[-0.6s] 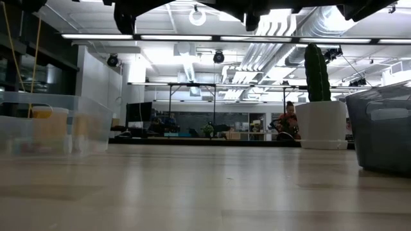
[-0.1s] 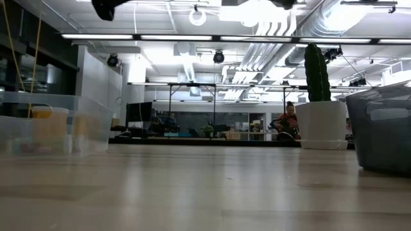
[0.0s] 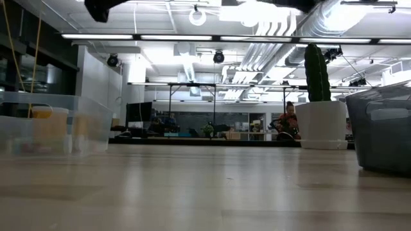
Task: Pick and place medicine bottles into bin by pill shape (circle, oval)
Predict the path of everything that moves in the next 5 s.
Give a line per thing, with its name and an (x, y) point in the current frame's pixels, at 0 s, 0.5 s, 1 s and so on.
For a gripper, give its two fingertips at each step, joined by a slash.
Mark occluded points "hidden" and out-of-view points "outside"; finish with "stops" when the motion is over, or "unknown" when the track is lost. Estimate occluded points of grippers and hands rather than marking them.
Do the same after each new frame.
robot's left gripper: outside (142, 6)/outside (142, 5)/outside (141, 4)/outside (141, 4)/outside (142, 5)/outside (138, 12)/outside (117, 43)/(116, 43) (109, 67)/(109, 67) stops
robot's right gripper: outside outside outside outside outside outside (349, 56)/(347, 64) (339, 31)/(338, 35) (345, 48)/(345, 48) (345, 66)/(345, 66) (327, 45)/(327, 45)

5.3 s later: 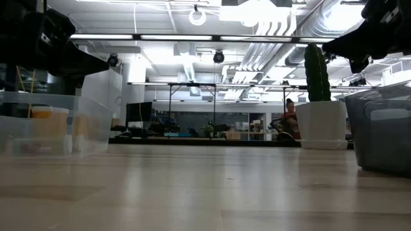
robot's right gripper: (322, 48)/(322, 48) (324, 57)/(324, 57) (332, 47)/(332, 47) (327, 60)/(327, 60) stops

